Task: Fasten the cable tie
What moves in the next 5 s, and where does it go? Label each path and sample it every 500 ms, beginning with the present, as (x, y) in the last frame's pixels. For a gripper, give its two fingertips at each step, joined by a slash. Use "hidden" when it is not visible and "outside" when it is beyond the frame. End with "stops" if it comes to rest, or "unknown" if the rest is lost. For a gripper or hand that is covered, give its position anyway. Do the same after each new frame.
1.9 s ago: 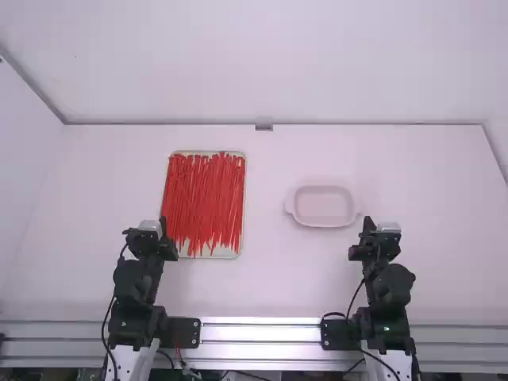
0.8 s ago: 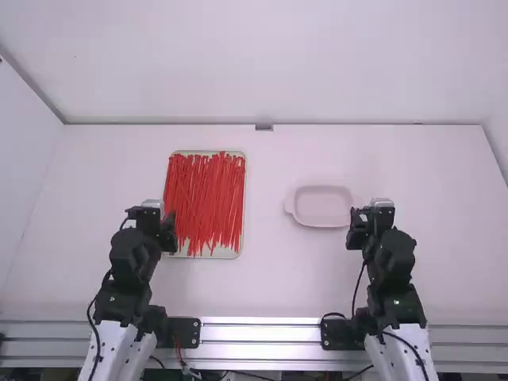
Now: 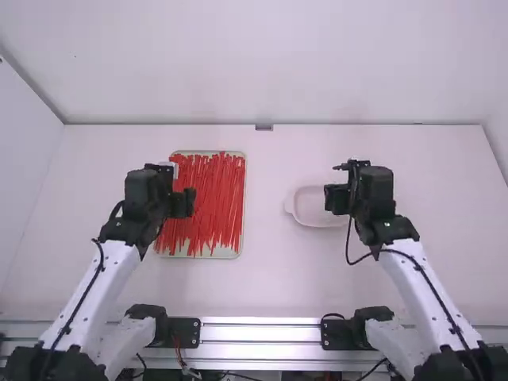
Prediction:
robot's left gripper: (169, 192)/(195, 193) (173, 188)/(203, 188) (173, 174)/(205, 174) (172, 157)/(205, 157) (180, 152)/(211, 151) (181, 151)/(211, 149) (175, 155)/(203, 152) (179, 159)/(206, 155) (185, 158)/(202, 155) stops
robot's right gripper: (326, 187)/(354, 184) (312, 176)/(344, 172) (308, 182)/(340, 178) (299, 183)/(330, 176) (294, 185)/(326, 177) (296, 185)/(327, 178) stops

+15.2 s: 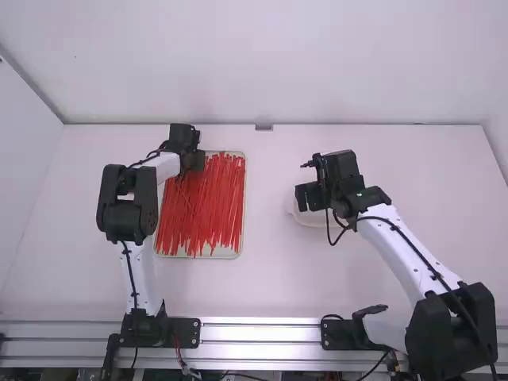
red cable tie: (179, 202) (179, 202) (179, 202) (179, 202) (179, 202) (179, 202) (180, 201) (180, 200) (180, 148) (177, 158) (199, 172)
robot's left gripper: (194, 158)/(199, 159) (194, 159)/(198, 160) (192, 160)/(197, 160) (192, 160)/(197, 160) (192, 158)/(197, 159) (192, 159)/(198, 160) (193, 161)/(196, 161) (194, 156)/(195, 156) (180, 102)/(182, 102) (179, 110)/(180, 110) (193, 138)/(194, 138)
robot's right gripper: (298, 193)/(329, 185) (298, 193)/(329, 184) (298, 193)/(329, 184) (297, 193)/(329, 184) (297, 193)/(329, 184) (297, 193)/(329, 185) (297, 193)/(329, 184) (297, 193)/(329, 184) (297, 192)/(328, 183) (293, 192)/(324, 183) (272, 187)/(302, 172)

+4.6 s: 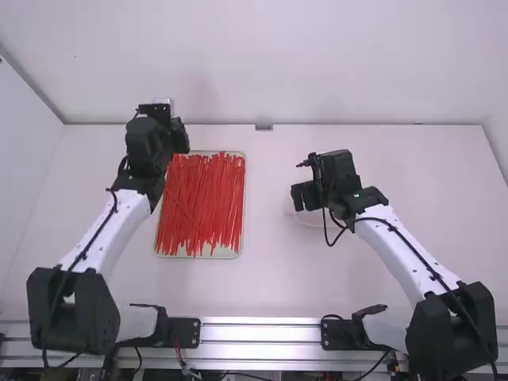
red cable tie: (176, 163) (205, 175) (226, 177) (241, 174) (254, 170) (258, 169) (273, 164) (285, 160) (283, 165) (278, 164) (273, 164)
robot's left gripper: (178, 119)/(180, 119) (203, 137)/(204, 137) (227, 127)/(228, 127) (236, 122)/(237, 122) (246, 121)/(247, 121) (243, 120)/(249, 122) (237, 113)/(259, 125) (247, 108)/(269, 134) (257, 106)/(269, 145) (268, 115)/(271, 147) (274, 132)/(275, 141)
robot's right gripper: (293, 192)/(324, 183) (267, 186)/(297, 170) (252, 181)/(281, 158) (248, 172)/(270, 147) (243, 171)/(256, 155) (250, 163)/(250, 163) (263, 159)/(263, 159) (279, 155)/(279, 155) (279, 162)/(279, 162) (274, 161)/(274, 161) (266, 160)/(266, 160)

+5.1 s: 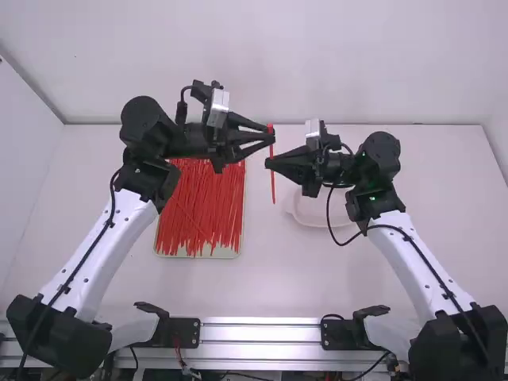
red cable tie: (271, 164) (273, 162) (274, 161) (274, 153) (274, 145) (285, 130) (319, 100) (348, 92) (375, 90) (334, 86) (293, 83)
robot's left gripper: (274, 134)/(275, 139) (276, 137)/(276, 137) (277, 132)/(277, 132) (272, 114)/(272, 114) (271, 105)/(272, 116) (253, 93)/(271, 126) (241, 94)/(266, 124) (236, 90)/(263, 120) (232, 87)/(262, 116) (218, 71)/(253, 90) (206, 63)/(242, 68)
robot's right gripper: (266, 160)/(266, 160) (266, 160)/(266, 160) (266, 172)/(268, 154) (266, 188)/(267, 166) (263, 182)/(263, 182) (271, 168)/(271, 168) (299, 133)/(299, 133) (341, 122)/(341, 122) (358, 124)/(358, 124) (324, 118)/(324, 118) (301, 117)/(301, 117)

